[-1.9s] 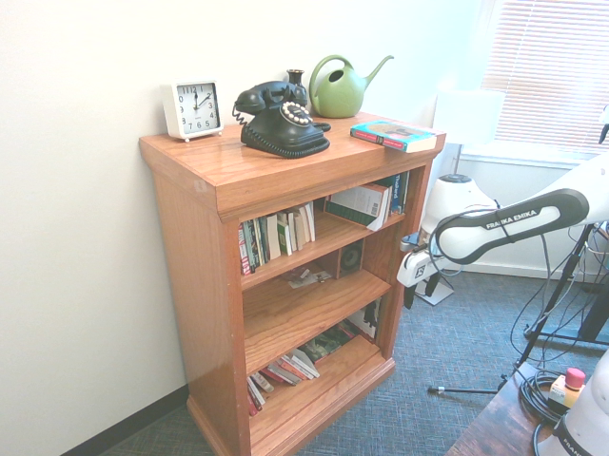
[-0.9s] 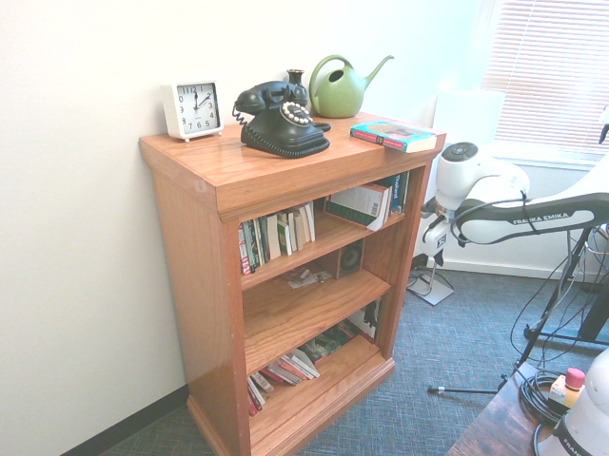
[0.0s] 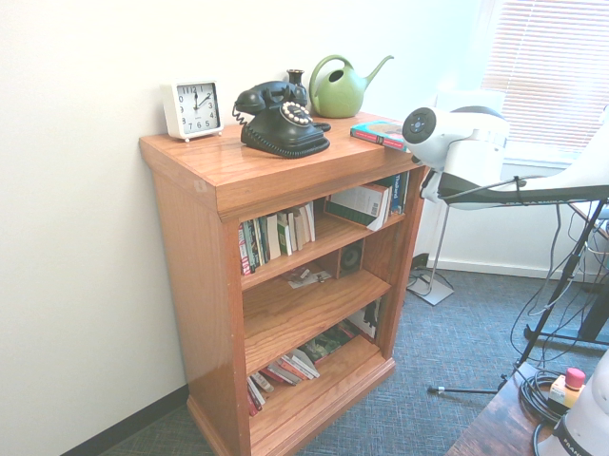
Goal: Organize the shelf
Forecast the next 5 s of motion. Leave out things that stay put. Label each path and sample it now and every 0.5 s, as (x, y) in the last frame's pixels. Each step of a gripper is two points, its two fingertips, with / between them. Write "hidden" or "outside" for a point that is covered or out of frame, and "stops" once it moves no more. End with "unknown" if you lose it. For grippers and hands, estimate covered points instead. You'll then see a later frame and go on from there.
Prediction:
gripper: (455, 194)/(465, 171) (446, 174)/(457, 143) (439, 167)/(452, 134) (433, 163)/(445, 130) (426, 157)/(439, 125) (426, 154)/(438, 127) (427, 152)/(437, 130) (429, 148)/(435, 135) (430, 147)/(436, 136) (446, 142)/(452, 133) (456, 166)/(464, 159)

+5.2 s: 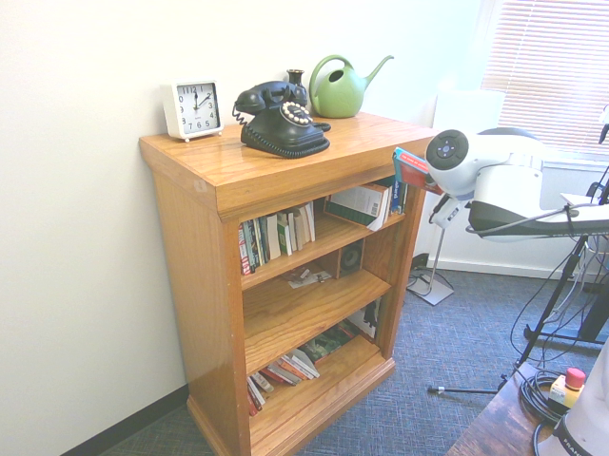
turquoise and red book: (425, 175) (417, 217) (391, 224) (369, 224) (357, 225) (344, 226) (338, 226) (335, 223) (332, 222) (328, 219) (326, 217)
gripper: (456, 194)/(463, 187) (443, 241)/(452, 236) (419, 253)/(427, 247) (397, 260)/(405, 255) (383, 260)/(391, 255) (367, 257)/(375, 252) (358, 252)/(367, 247) (354, 248)/(363, 243) (349, 247)/(357, 242) (341, 243)/(350, 239) (335, 241)/(343, 236)

